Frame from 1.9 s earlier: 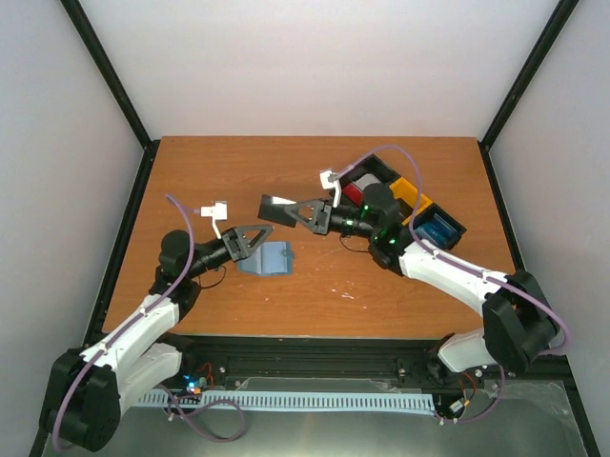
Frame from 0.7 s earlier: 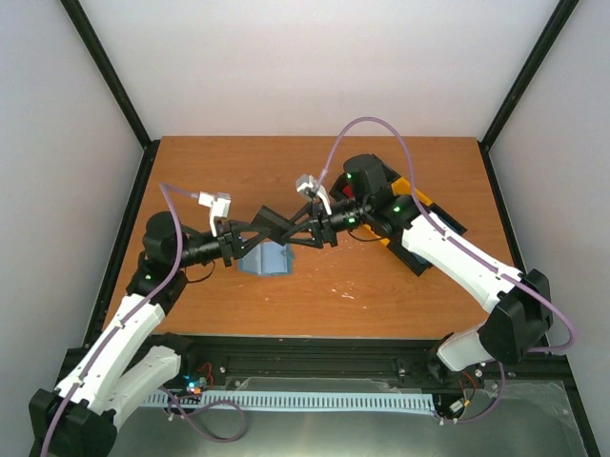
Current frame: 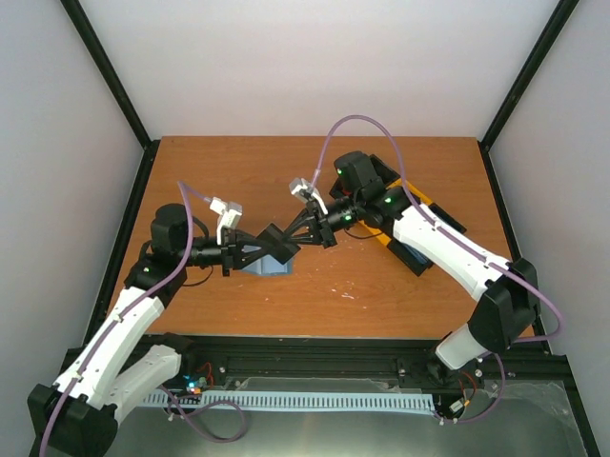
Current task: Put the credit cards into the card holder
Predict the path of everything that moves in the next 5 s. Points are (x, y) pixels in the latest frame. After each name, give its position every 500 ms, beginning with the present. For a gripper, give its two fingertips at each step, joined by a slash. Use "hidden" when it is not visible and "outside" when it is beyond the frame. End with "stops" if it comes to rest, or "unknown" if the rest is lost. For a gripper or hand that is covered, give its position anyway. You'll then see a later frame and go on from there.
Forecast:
black credit card: (278, 244) (297, 239) (281, 248) (271, 252) (272, 252) (268, 256) stops
blue card holder: (265, 258) (265, 258) (265, 258) (268, 258) (270, 258) (271, 259) (271, 260) (275, 260) (277, 261) stops
robot's left gripper: (273, 248)/(273, 248) (239, 233)/(258, 230) (237, 256)/(240, 255) (238, 261)/(240, 261) (242, 265)/(243, 264) (243, 265)/(244, 264) (243, 265)/(244, 265) (245, 266)/(246, 266) (249, 267)/(250, 267) stops
robot's right gripper: (282, 239)/(282, 239) (302, 237)/(302, 237) (284, 250)/(284, 250) (273, 250)/(274, 250) (276, 251)/(276, 251) (272, 255)/(273, 255) (264, 257)/(265, 258) (264, 256)/(273, 260) (261, 257)/(272, 259) (255, 260)/(272, 260) (265, 255)/(286, 255)

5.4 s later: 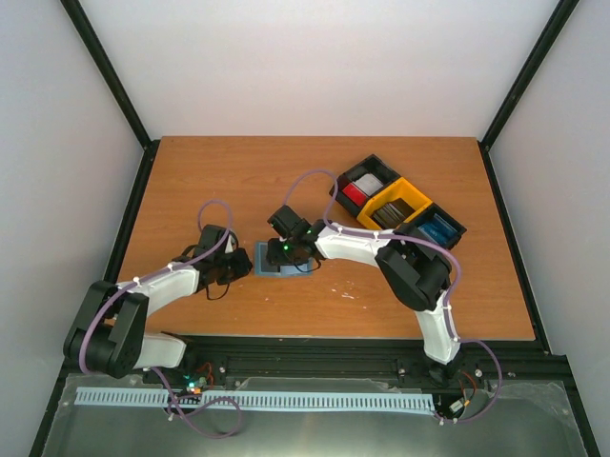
robot's left gripper: (251, 265)/(251, 265) (252, 268)/(253, 268) (248, 269)/(250, 268) (233, 235)/(251, 228) (225, 206)/(256, 206) (236, 205)/(264, 208) stops
robot's right gripper: (268, 258)/(282, 258) (263, 261)/(277, 261) (266, 257)/(280, 257) (357, 183)/(381, 181) (403, 214)/(425, 206) (416, 232)/(432, 226) (421, 231)/(434, 226) (423, 233)/(435, 229) (426, 235)/(437, 231) stops

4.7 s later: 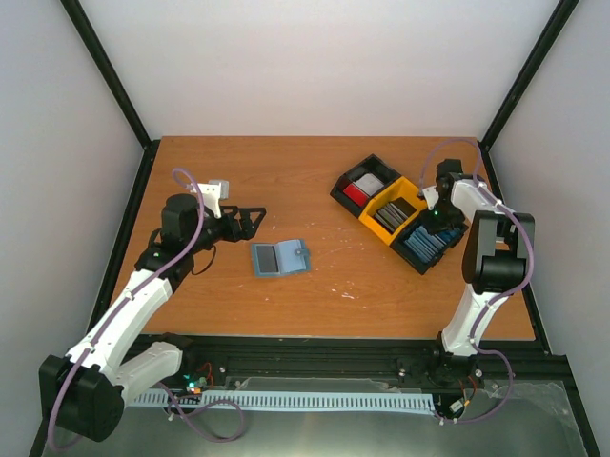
robot's right gripper: (430, 233)/(441, 228) (428, 233)/(441, 228) (429, 232)/(442, 227) (428, 231)/(441, 227) (428, 231)/(442, 227) (430, 231)/(443, 227) (431, 230)/(444, 226) (432, 230)/(444, 226) (442, 220)/(448, 218) (433, 227)/(444, 223) (431, 231)/(440, 228)

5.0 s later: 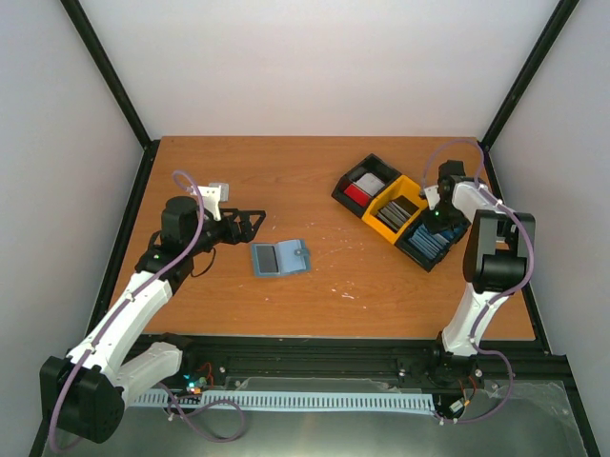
robot's right gripper: (431, 231)/(440, 228) (433, 229)/(441, 227) (432, 229)/(443, 226) (432, 230)/(443, 226) (433, 230)/(443, 227) (434, 229)/(444, 226) (434, 229)/(444, 226) (438, 228)/(443, 226) (444, 224)/(448, 223) (450, 224)/(455, 222) (450, 224)/(455, 221)

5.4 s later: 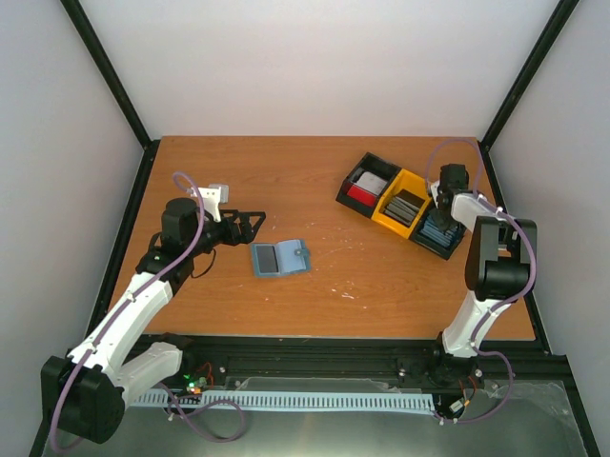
black and yellow card bins: (404, 204) (405, 203) (405, 201) (405, 199) (405, 198) (405, 198) (400, 209) (385, 228) (380, 234) stops
robot's left gripper: (238, 212)/(264, 214) (237, 212)/(264, 214) (237, 212)/(263, 214) (237, 213)/(263, 214) (240, 214)/(266, 215) (246, 219)/(271, 218) (254, 219)/(278, 218) (256, 219)/(279, 219) (255, 218)/(278, 218) (254, 213)/(277, 213) (264, 203)/(285, 203)
robot's right gripper: (452, 219)/(456, 217) (451, 219)/(456, 216) (451, 214)/(454, 211) (446, 215)/(447, 214) (450, 193)/(460, 192) (457, 171)/(471, 173) (446, 199)/(461, 202) (431, 229)/(446, 233) (432, 222)/(447, 226) (391, 250)/(408, 250) (393, 255)/(408, 253)

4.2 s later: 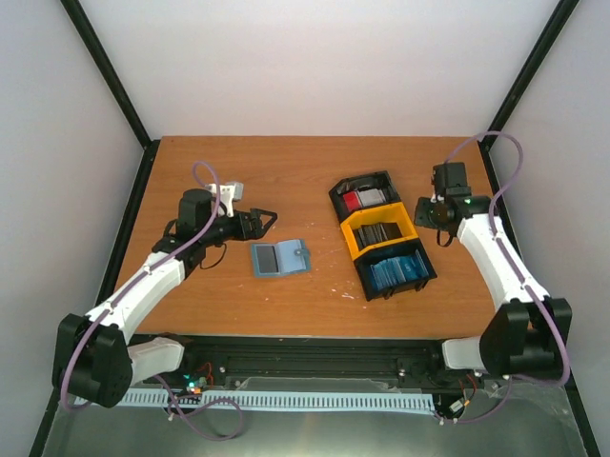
robot's left gripper: (253, 216)/(277, 216) (256, 212)/(280, 212) (266, 200)/(286, 200) stops
robot's right gripper: (421, 215)/(438, 218) (382, 255)/(398, 252) (398, 255)/(413, 254) (397, 263)/(412, 263) (400, 262)/(414, 262) (404, 260)/(416, 260) (411, 256)/(418, 256) (416, 259)/(419, 258) (416, 261)/(423, 261) (419, 257)/(427, 256) (420, 259)/(421, 259)

